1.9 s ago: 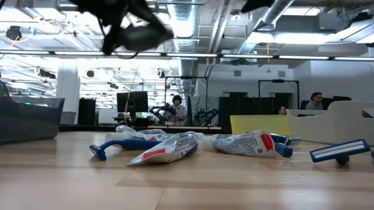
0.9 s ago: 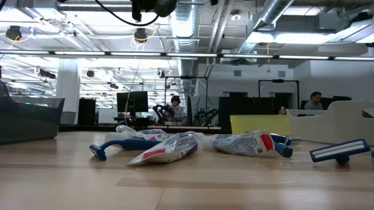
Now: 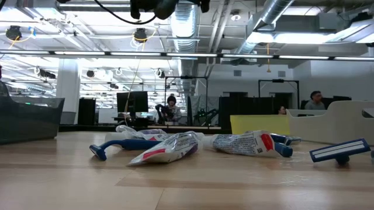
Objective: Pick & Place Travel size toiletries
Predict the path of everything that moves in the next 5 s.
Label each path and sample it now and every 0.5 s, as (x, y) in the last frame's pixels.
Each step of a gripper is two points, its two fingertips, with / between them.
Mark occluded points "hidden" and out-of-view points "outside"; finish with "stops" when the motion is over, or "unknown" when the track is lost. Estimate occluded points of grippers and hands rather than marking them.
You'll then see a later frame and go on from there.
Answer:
dark grey toiletry bottle: (166, 6) (166, 7) (180, 14) (194, 22) (228, 41) (276, 69) (323, 97) (320, 108) (317, 113) (315, 115) (313, 116)
robot's left gripper: outside outside outside (177, 4)/outside (175, 8)/outside (175, 10)/outside (175, 10)/outside (175, 10)/outside (170, 18)/(176, 5) (130, 75)/(127, 65) (134, 115)/(122, 113)
robot's right gripper: outside outside outside outside (230, 24)/(230, 26) (302, 71)/(304, 71) (302, 99)/(303, 97) (303, 112)/(303, 109) (291, 94)/(294, 88) (282, 16)/(286, 28) outside/(294, 2)

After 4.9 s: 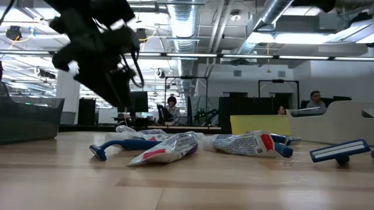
white toothpaste tube: (128, 132) (128, 132) (126, 133) (120, 117) (103, 53) (26, 54) (25, 88) (30, 106) hidden hidden hidden
robot's left gripper: (132, 109)/(122, 107) (132, 132)/(117, 131) (128, 141)/(120, 140) (129, 128)/(125, 126) (98, 52)/(95, 45) (14, 56)/(14, 49) (6, 89)/(9, 86) outside outside/(3, 103) outside/(16, 45) (80, 10)/outside

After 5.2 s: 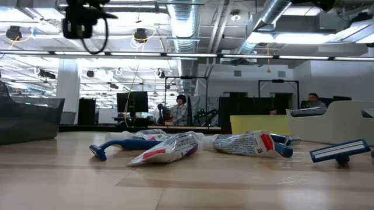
white toothpaste tube: (138, 139) (138, 139) (138, 139) (138, 139) (138, 139) (137, 139) (138, 139) (133, 129) (100, 88) (66, 50) (15, 46)
white toothpaste tube: (168, 149) (168, 149) (168, 149) (168, 149) (168, 149) (168, 149) (169, 149) (171, 149) (178, 149) (183, 149) (183, 149)
white toothpaste tube: (243, 143) (243, 143) (243, 143) (243, 143) (243, 143) (243, 143) (244, 144) (249, 144) (253, 145) (257, 145) (257, 145)
blue disposable razor: (126, 147) (126, 147) (126, 147) (126, 147) (126, 147) (126, 147) (126, 147) (130, 148) (136, 149) (141, 150) (141, 150)
robot's left gripper: (119, 18)/outside (129, 97)/(138, 83) (127, 110)/(129, 98) (128, 100)/(130, 92) (127, 138)/(133, 135) (115, 143)/(120, 144) (114, 145)/(115, 146) (112, 145)/(112, 145) (116, 69)/(116, 65) (36, 38)/(37, 32) outside

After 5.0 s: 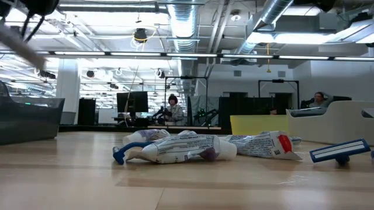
white toothpaste tube: (16, 45) (3, 65) (5, 74) hidden hidden hidden hidden hidden hidden hidden hidden
robot's left gripper: outside outside outside outside outside outside (95, 57)/(108, 31) (100, 115)/(113, 100) (121, 141)/(137, 134) (121, 147)/(136, 143) (117, 150)/(123, 150)

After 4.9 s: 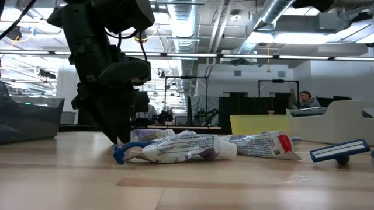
white toothpaste tube: (149, 137) (146, 137) (130, 81) (65, 17) hidden hidden hidden hidden hidden hidden hidden
robot's left gripper: (117, 150)/(125, 149) (117, 149)/(119, 148) (109, 83)/(111, 80) (29, 7)/(31, 2) outside outside outside outside outside (148, 40)/(156, 22) (181, 96)/(193, 84)
robot's right gripper: outside/(295, 6) outside/(295, 6) outside/(294, 6) outside/(294, 6) outside/(291, 10) stops

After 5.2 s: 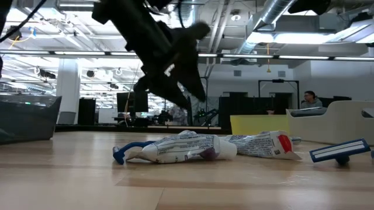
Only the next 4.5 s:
white toothpaste tube: (187, 138) (187, 138) (182, 138) (177, 138) stops
robot's left gripper: (191, 110)/(205, 103) (186, 124)/(202, 119) (179, 148)/(195, 146) (177, 147)/(179, 147) (186, 96)/(187, 95) (169, 113)/(153, 112) (167, 125)/(145, 129) (170, 136)/(149, 138) (165, 146)/(149, 147) (173, 140)/(161, 141)

